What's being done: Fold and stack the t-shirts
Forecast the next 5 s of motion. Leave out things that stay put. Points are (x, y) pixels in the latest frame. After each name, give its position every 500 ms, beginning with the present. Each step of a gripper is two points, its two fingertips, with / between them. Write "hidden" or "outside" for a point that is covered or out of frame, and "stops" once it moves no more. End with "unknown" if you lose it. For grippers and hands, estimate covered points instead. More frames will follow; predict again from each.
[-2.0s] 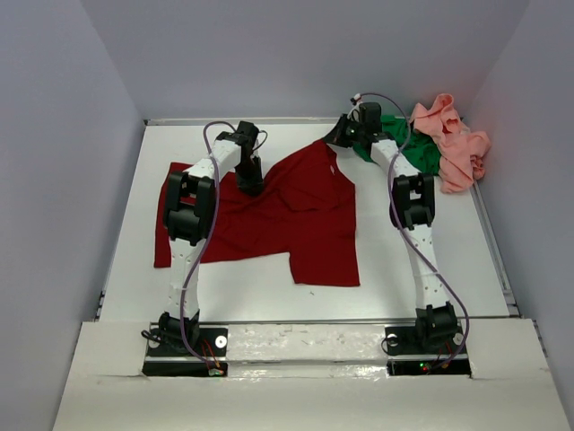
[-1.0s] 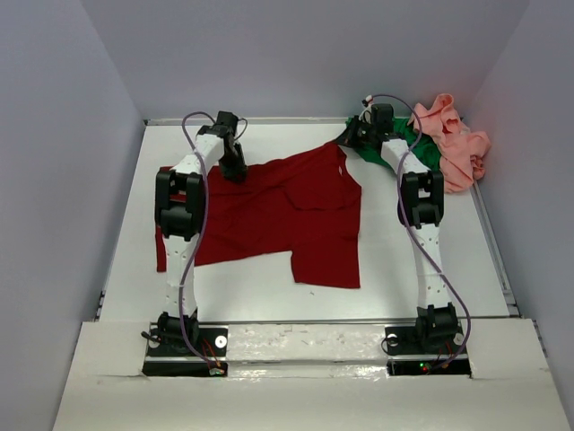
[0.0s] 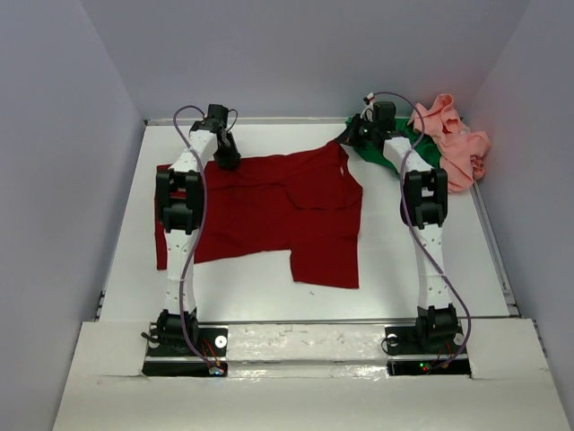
left gripper: (230, 169)/(235, 168) (222, 163)/(232, 160) (208, 139)/(222, 133) (180, 173)/(197, 163) (157, 230)/(174, 215) (158, 241)/(177, 222) (152, 243)/(167, 226) (148, 244)/(161, 229) (151, 245)/(162, 231) (153, 246)/(162, 237) (153, 249)/(159, 243)
right gripper: (336, 139)/(339, 142) (334, 136)/(346, 142) (343, 131)/(358, 138) (350, 176)/(367, 182) (340, 249)/(355, 252) (347, 278)/(363, 282) (338, 279)/(349, 283) (333, 280)/(339, 283) (335, 278)/(338, 280) stops

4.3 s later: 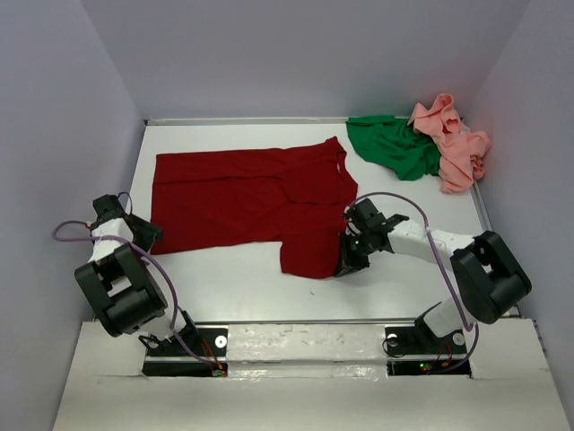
dark red t-shirt: (257, 202) (257, 202) (257, 202) (255, 200) (252, 194) (252, 189) (253, 185) (253, 182) stops
left gripper: (153, 245)/(163, 234) (153, 248)/(160, 240) (153, 250)/(158, 245) (152, 248)/(156, 244) (147, 234)/(151, 231) (149, 215)/(152, 211) (150, 201)/(154, 197) (149, 195)/(153, 191) (150, 190)/(153, 187) (151, 184)/(155, 180) (152, 178)/(156, 173)
right gripper: (335, 275)/(338, 277) (335, 275)/(339, 277) (335, 271)/(338, 272) (331, 249)/(335, 251) (334, 215)/(337, 217) (334, 190)/(338, 192) (336, 172)/(340, 174) (338, 158)/(341, 160) (338, 149)/(341, 151) stops

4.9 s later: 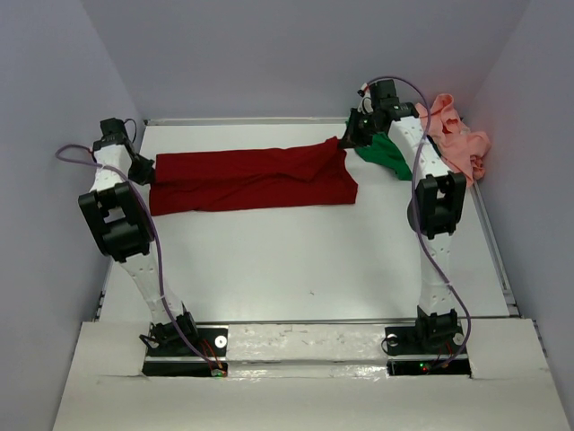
left gripper: (152, 178)/(155, 173) (151, 180)/(157, 171) (151, 182)/(159, 169) (151, 184)/(161, 166) (158, 166)/(175, 148) (202, 182)/(221, 166) (231, 197)/(249, 185) (233, 198)/(250, 187) stops
right gripper: (339, 145)/(343, 147) (335, 146)/(343, 149) (332, 147)/(344, 151) (328, 148)/(344, 153) (326, 153)/(341, 159) (316, 165)/(331, 172) (303, 175)/(317, 181) (304, 175)/(317, 181) (304, 175)/(315, 179) (300, 165)/(309, 168) (291, 150)/(301, 155)

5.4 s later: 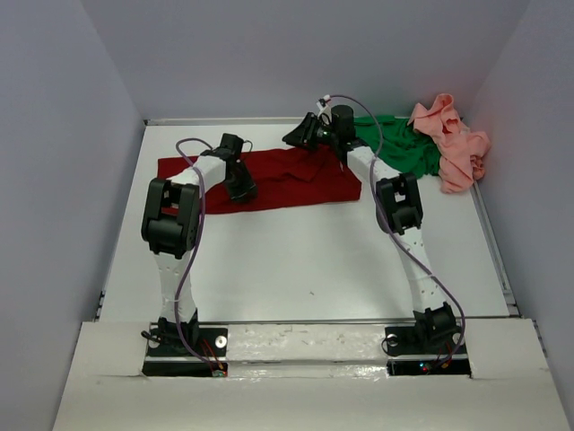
left gripper: (239, 202)/(256, 193) (241, 202)/(257, 194) (241, 202)/(258, 194) (241, 202)/(258, 194) (241, 202)/(258, 194) (241, 202)/(258, 194) (241, 203)/(258, 195) (240, 205)/(257, 197) (242, 207)/(259, 199) (244, 209)/(261, 202) (221, 201)/(240, 193)
right gripper: (283, 139)/(294, 146) (295, 155)/(309, 161) (305, 171)/(317, 175) (309, 182)/(319, 187) (306, 181)/(316, 184) (305, 177)/(312, 179) (298, 167)/(305, 170) (288, 154)/(297, 159) (294, 149)/(304, 153) (304, 146)/(314, 150) (320, 173)/(327, 175)

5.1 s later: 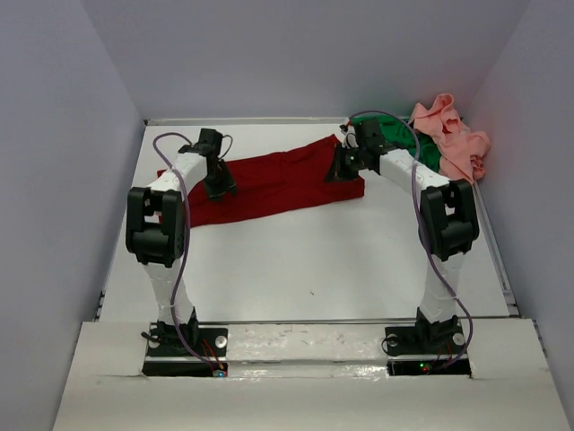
dark red t-shirt: (262, 185) (262, 185) (261, 184) (259, 181) (254, 182) (247, 202) (266, 227) (270, 228) (272, 224) stops
left gripper: (215, 199)/(235, 190) (196, 208)/(213, 199) (193, 214)/(210, 206) (192, 218)/(208, 214) (201, 223)/(217, 221) (228, 250)/(246, 250) (267, 279)/(283, 280) (282, 274)/(298, 275) (260, 224)/(278, 220) (249, 212)/(266, 206) (237, 203)/(252, 198)
right gripper: (324, 180)/(329, 181) (326, 188)/(331, 189) (329, 195)/(333, 196) (326, 187)/(330, 188) (322, 175)/(327, 176) (319, 163)/(323, 165) (311, 163)/(316, 164) (306, 162)/(310, 164) (318, 150)/(322, 152) (321, 153)/(325, 155) (303, 187)/(309, 190)

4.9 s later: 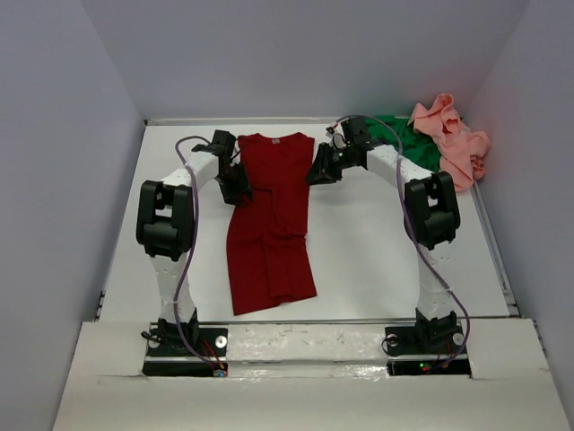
dark red t-shirt: (272, 224) (272, 224) (272, 224) (270, 218) (270, 212) stops
left gripper: (236, 204)/(251, 198) (240, 202)/(255, 198) (239, 200)/(251, 198) (243, 190)/(255, 187) (245, 183)/(256, 181) (240, 183)/(253, 180) (219, 205)/(235, 200) (207, 239)/(225, 232) (205, 261)/(227, 250) (202, 272)/(231, 257) (203, 279)/(234, 261)
right gripper: (305, 181)/(311, 184) (300, 204)/(304, 206) (297, 208)/(301, 209) (295, 196)/(299, 197) (301, 183)/(306, 183) (307, 179)/(312, 180) (310, 209)/(325, 212) (302, 260)/(322, 264) (292, 287)/(310, 290) (289, 290)/(305, 294) (290, 294)/(307, 297)

